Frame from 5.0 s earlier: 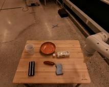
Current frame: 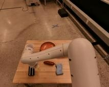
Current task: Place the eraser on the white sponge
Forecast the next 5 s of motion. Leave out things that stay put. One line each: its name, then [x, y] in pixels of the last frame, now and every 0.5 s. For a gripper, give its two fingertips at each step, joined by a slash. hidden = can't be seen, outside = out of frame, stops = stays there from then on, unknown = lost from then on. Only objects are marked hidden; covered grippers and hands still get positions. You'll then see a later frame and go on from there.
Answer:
black eraser with white stripes: [32, 69] [32, 69] [32, 69] [32, 69] [32, 69] [32, 69] [30, 68] [32, 67] [37, 62] [39, 61] [48, 60]
robot's right gripper: [38, 71]/[31, 65] [38, 71]/[31, 66] [38, 71]/[31, 66] [36, 70]/[29, 65] [35, 70]/[27, 66] [34, 70]/[25, 67] [32, 69]/[27, 68] [32, 68]/[30, 67] [36, 63]/[36, 62] [38, 62]/[37, 61] [47, 60]/[46, 60]

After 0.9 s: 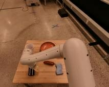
black eraser with white stripes: [32, 69] [32, 69] [32, 69] [32, 69] [31, 68] [32, 67] [36, 63] [39, 62] [46, 60] [53, 61] [58, 62]
robot's right gripper: [38, 71]/[31, 66] [37, 71]/[29, 65] [35, 70]/[27, 65] [34, 70]/[25, 67] [32, 69]/[26, 68] [31, 69]/[29, 69] [35, 64]/[34, 63] [37, 62]/[36, 62] [44, 61]/[44, 60] [51, 60]/[50, 60] [57, 65]/[55, 62]

